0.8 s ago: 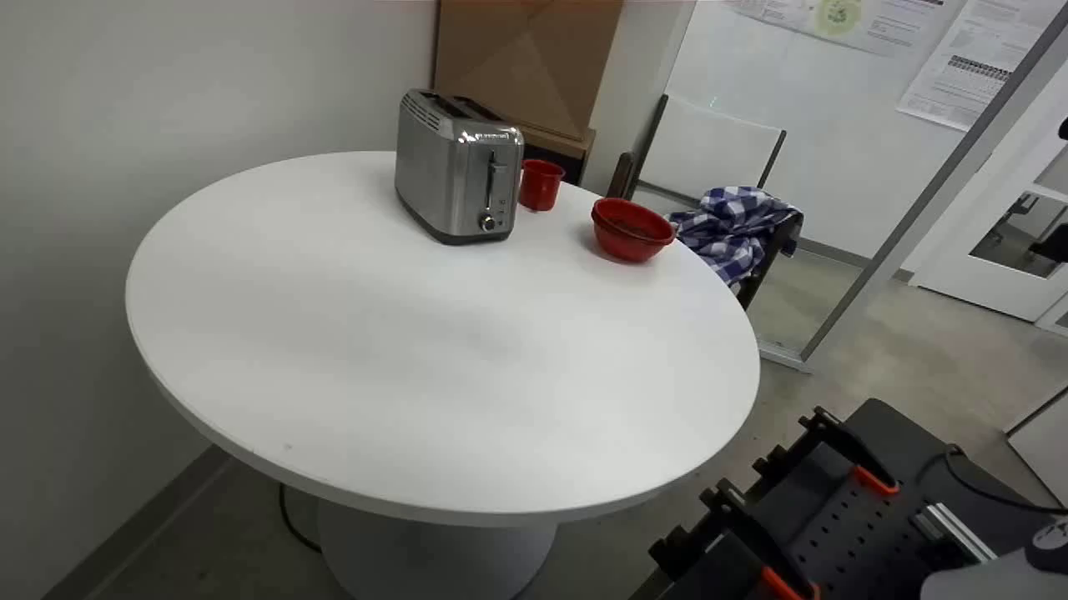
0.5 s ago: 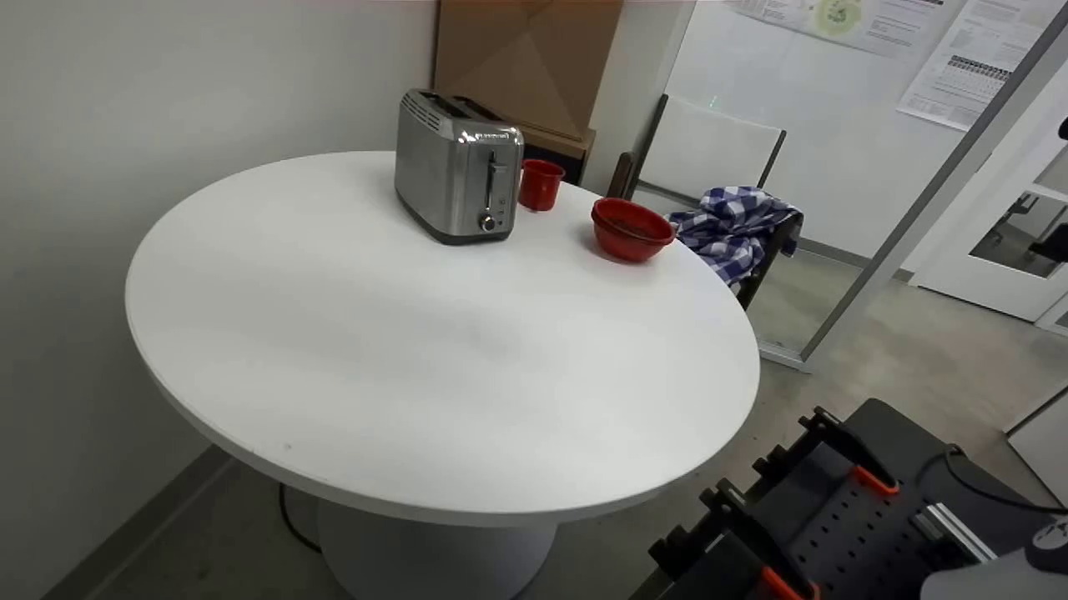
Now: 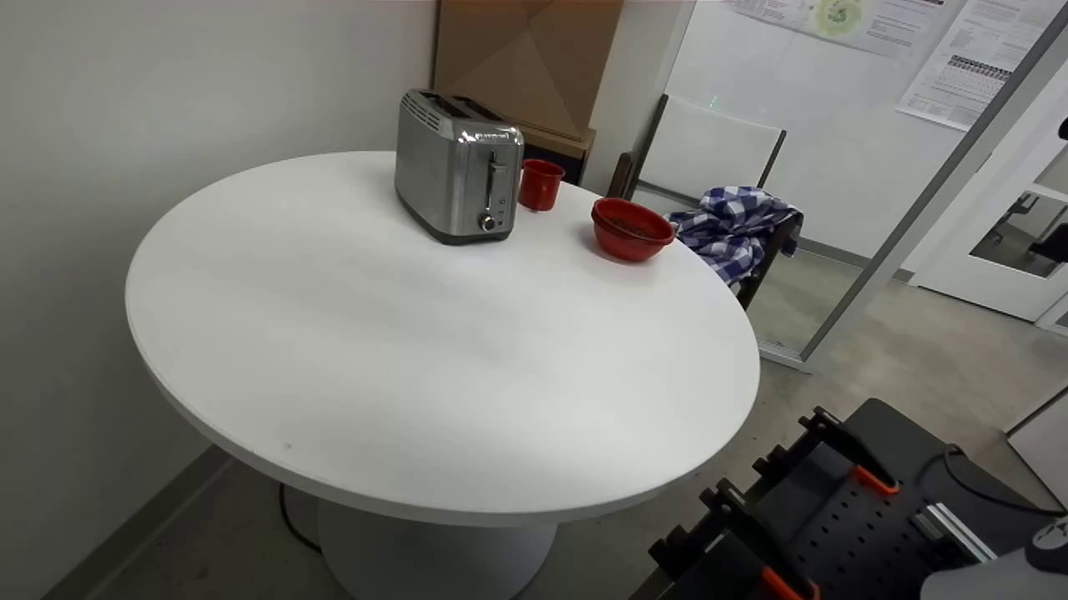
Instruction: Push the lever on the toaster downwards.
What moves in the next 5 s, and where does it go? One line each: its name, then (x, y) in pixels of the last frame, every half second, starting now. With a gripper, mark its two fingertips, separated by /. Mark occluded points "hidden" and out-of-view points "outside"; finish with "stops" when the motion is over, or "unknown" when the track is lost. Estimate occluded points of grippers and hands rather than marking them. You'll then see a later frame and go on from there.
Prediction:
toaster lever: (497, 167) (497, 167) (497, 167) (497, 167) (497, 167) (497, 167) (497, 167) (497, 173) (494, 200) stops
gripper: outside (598, 21)/(526, 21) (557, 55)/(511, 55) (509, 78)/(501, 78) (494, 119)/(493, 119) (495, 142)/(494, 142) (500, 150)/(499, 150) (498, 167)/(497, 167) (502, 195)/(501, 195) (504, 204)/(503, 205) (503, 205)/(503, 205)

